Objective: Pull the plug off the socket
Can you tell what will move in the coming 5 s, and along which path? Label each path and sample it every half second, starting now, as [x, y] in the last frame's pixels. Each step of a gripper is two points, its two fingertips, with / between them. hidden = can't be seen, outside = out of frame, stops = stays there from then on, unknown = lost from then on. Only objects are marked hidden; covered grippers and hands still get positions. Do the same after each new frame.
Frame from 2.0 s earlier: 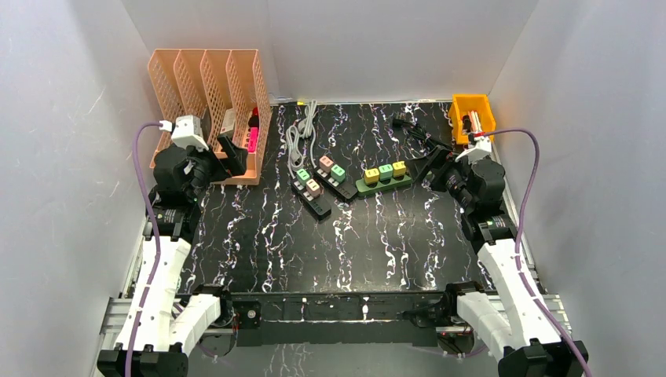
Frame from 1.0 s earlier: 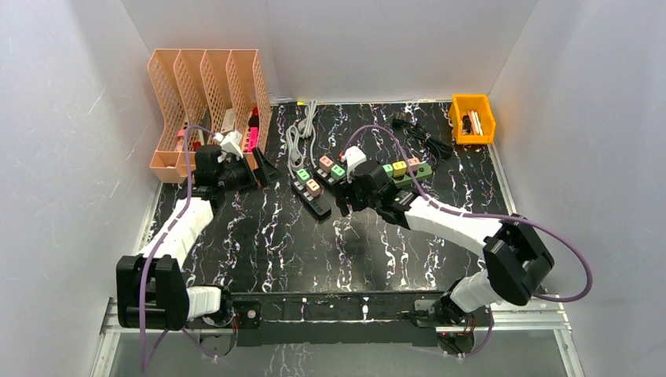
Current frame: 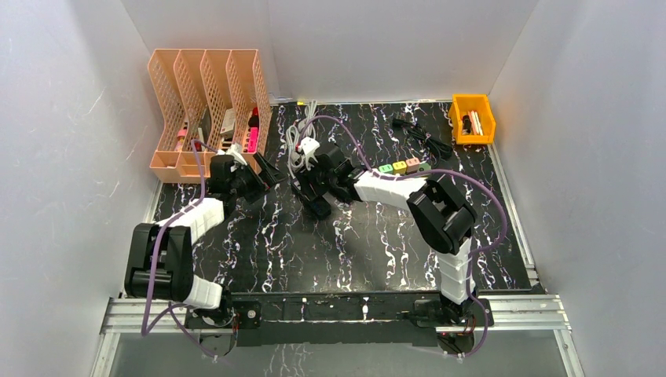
black power strip: [311, 197] [310, 197] [309, 199] [310, 202] [304, 205] [300, 199] [292, 198] [284, 202] stops
pink cube plug: hidden hidden hidden [310, 195] [308, 196] [319, 178] [320, 200] [343, 245] [343, 250] [343, 240] [343, 240]
green cube plug: hidden [301, 178] [301, 178] [302, 181] [299, 183] [298, 174] hidden [280, 179] stops
robot's left gripper: [269, 190]/[286, 176] [270, 191]/[287, 176] [285, 193]/[301, 177] [294, 197]/[310, 179] [291, 196]/[304, 179] [288, 193]/[302, 177] [276, 184]/[298, 171] [266, 142]/[294, 150] [290, 146]/[294, 160] [253, 121]/[280, 122] [266, 131]/[286, 147]
robot's right gripper: [303, 191]/[315, 180] [309, 187]/[314, 183] [307, 189]/[312, 185] [307, 192]/[312, 188] [304, 192]/[309, 189] [311, 179]/[317, 177] [315, 189]/[321, 185] [336, 242]/[340, 238] [334, 250]/[338, 247] [328, 227]/[346, 215] [312, 186]/[334, 176]

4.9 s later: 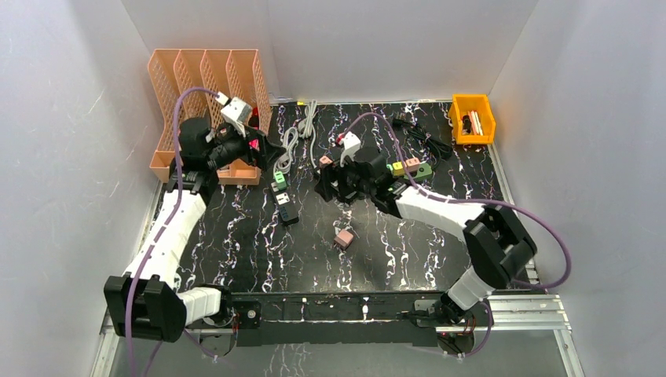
black power strip: [284, 202] [284, 202] [284, 202] [283, 201] [282, 199] [279, 198] [277, 197] [277, 193] [279, 188] stops
green cube plug: [280, 179] [280, 179] hidden hidden hidden hidden [278, 158] [301, 163] [340, 199] [368, 232] [366, 246]
coiled grey cable: [287, 150] [287, 150] [287, 150] [287, 150] [286, 149] hidden [271, 156] [271, 151] [274, 142] [273, 135] [271, 136]
robot's left gripper: [261, 132]/[285, 147] [242, 128]/[269, 131] [221, 138]/[249, 128] [227, 173]/[249, 156] [241, 209]/[261, 192] [270, 216]/[291, 203] [277, 195]/[287, 188] [283, 198]/[289, 194] [300, 173]/[306, 170] [277, 187]/[295, 174] [249, 180]/[272, 166]
robot's right gripper: [315, 187]/[337, 176] [294, 174]/[316, 164] [266, 182]/[286, 169] [273, 191]/[289, 181] [276, 184]/[282, 180] [275, 176]/[281, 173] [273, 175]/[279, 173] [295, 146]/[300, 144] [359, 204]/[365, 202] [367, 242]/[373, 242] [369, 258]/[375, 258]

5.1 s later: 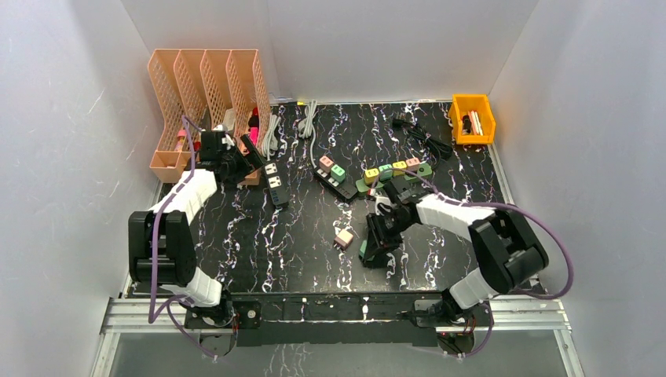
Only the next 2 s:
pink cube plug: [343, 240] [333, 233] [323, 231] [317, 229] [317, 229]
green cube plug: [365, 248] [344, 233] [335, 230] [331, 230] [341, 233]
robot's right gripper: [366, 257]/[372, 257] [348, 241]/[353, 241] [337, 239]/[342, 239] [332, 236]/[337, 235] [345, 242]/[350, 241]

